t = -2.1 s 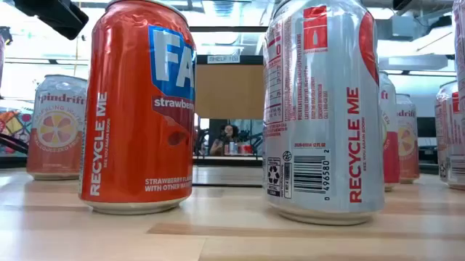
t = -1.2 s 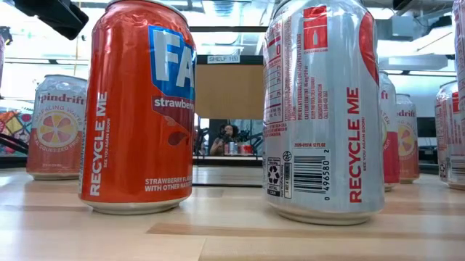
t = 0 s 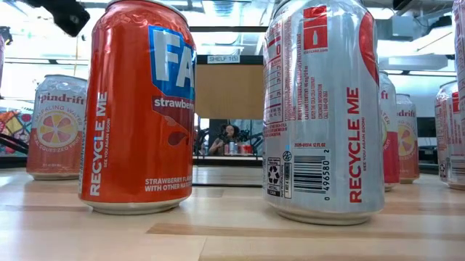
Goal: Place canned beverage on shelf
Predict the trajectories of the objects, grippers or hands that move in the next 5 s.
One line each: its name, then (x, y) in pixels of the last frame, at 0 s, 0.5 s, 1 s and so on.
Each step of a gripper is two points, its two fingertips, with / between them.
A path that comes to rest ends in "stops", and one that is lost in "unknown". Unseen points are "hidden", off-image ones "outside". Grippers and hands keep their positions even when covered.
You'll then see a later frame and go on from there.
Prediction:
robot's left gripper: (92, 9)/(92, 9) outside (149, 27)/(149, 27) (156, 58)/(156, 58) (155, 71)/(155, 71) (155, 73)/(155, 73) (158, 66)/(158, 66) (165, 22)/(165, 22) outside outside outside
robot's right gripper: outside outside outside outside outside outside outside outside outside/(338, 8) (356, 43)/(360, 55) (358, 74)/(362, 80)

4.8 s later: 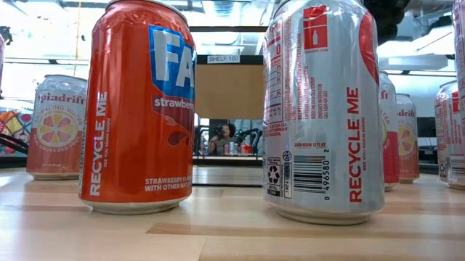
robot's right gripper: (351, 62)/(355, 70) (361, 81)/(365, 88) (376, 66)/(370, 80) (360, 89)/(370, 95) (357, 95)/(372, 101) (377, 95)/(391, 102) outside/(435, 69) (456, 63)/(425, 80) (366, 96)/(380, 96) (352, 101)/(367, 102) (364, 122)/(377, 121)

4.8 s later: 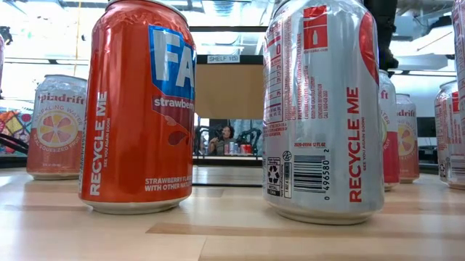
robot's right gripper: (357, 113)/(371, 113) (364, 130)/(376, 129) (366, 138)/(373, 137) (344, 104)/(354, 107) (303, 78)/(313, 81) (268, 71)/(277, 75) (260, 76)/(267, 80) (252, 74)/(262, 79) (262, 25)/(272, 37) (266, 33)/(277, 45) (270, 49)/(281, 60)

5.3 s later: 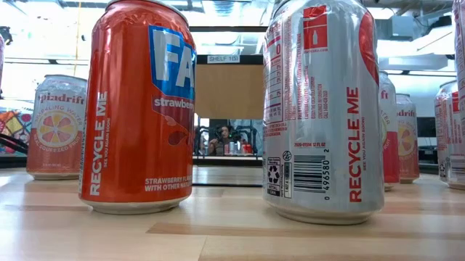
robot's right gripper: (271, 52)/(280, 63) (271, 62)/(280, 69) (268, 67)/(275, 76) (253, 77)/(261, 86) (252, 78)/(258, 85) (235, 73)/(243, 79) (214, 77)/(224, 80) (215, 77)/(225, 81) (214, 74)/(224, 79) (214, 73)/(223, 78) (213, 79)/(222, 83)

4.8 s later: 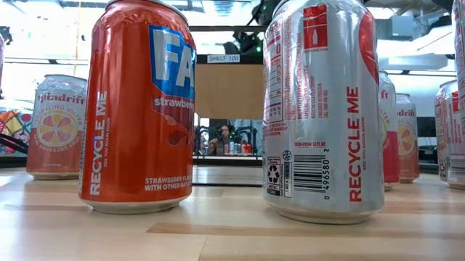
robot's right gripper: (212, 82)/(221, 86) (212, 81)/(221, 85) (211, 85)/(220, 89) (209, 85)/(220, 90) (208, 77)/(220, 83) (234, 66)/(239, 71) (311, 9)/(308, 32) outside/(333, 14) outside outside outside

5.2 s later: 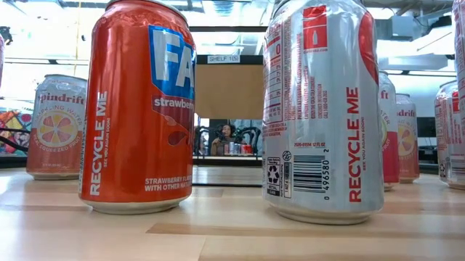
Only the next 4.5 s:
red strawberry Fanta can: (139, 107) (139, 107) (139, 107) (139, 107) (139, 107) (139, 107) (150, 107) (171, 107) (184, 107) (185, 107)
red strawberry Fanta can: hidden hidden (9, 103) (25, 103) (31, 105) (40, 107) (53, 107) (64, 105) (71, 104) (71, 104)
robot's left gripper: outside outside outside outside outside (4, 100)/outside (16, 107)/outside (34, 92)/outside (45, 101)/outside (35, 110)/outside

